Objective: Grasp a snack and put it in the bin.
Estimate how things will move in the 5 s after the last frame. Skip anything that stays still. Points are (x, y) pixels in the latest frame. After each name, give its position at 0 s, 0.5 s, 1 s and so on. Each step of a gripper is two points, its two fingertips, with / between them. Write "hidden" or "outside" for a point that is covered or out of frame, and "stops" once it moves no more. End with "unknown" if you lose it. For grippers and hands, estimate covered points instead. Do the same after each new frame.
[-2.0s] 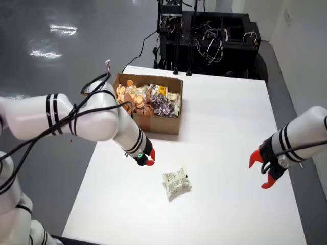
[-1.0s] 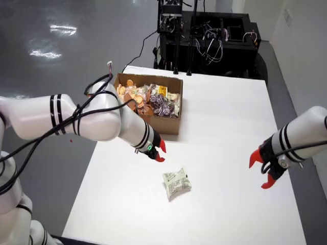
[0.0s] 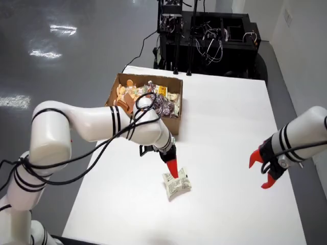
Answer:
pale green snack packet: (177, 183) (177, 183) (177, 183) (177, 183) (177, 183) (177, 183) (177, 183) (177, 181) (177, 179) (177, 175) (178, 163)
left gripper: (174, 155)/(177, 178) (174, 161)/(177, 183) (175, 162)/(179, 184) (176, 164)/(181, 186) (177, 166)/(183, 187) (175, 173)/(181, 194) (173, 170)/(179, 191) (174, 173)/(179, 189) (176, 175)/(179, 186) (177, 173)/(179, 182) (178, 160)/(180, 169)

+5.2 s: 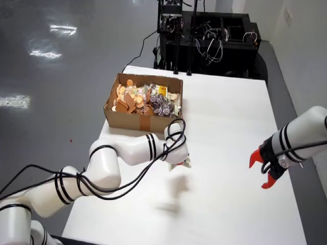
pale green snack packet: (178, 159) (174, 130) (167, 108) (166, 105) (167, 106) stops
left gripper: (178, 155)/(180, 164) (174, 126)/(176, 134) (165, 103)/(168, 110) (162, 98)/(166, 105) (159, 96)/(167, 103) (157, 95)/(167, 101) (176, 98)/(182, 102) (188, 108)/(189, 111) (185, 129)/(184, 131) (179, 156)/(178, 159) (176, 178)/(176, 180)

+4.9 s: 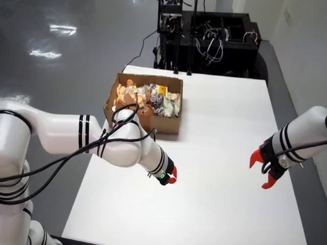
left gripper: (177, 178)/(176, 180) (173, 176)/(172, 178) (170, 175)/(170, 177) (167, 170)/(167, 171) (164, 163)/(164, 164) (163, 161)/(163, 163) (164, 163)/(164, 164) (165, 164)/(165, 166) stops

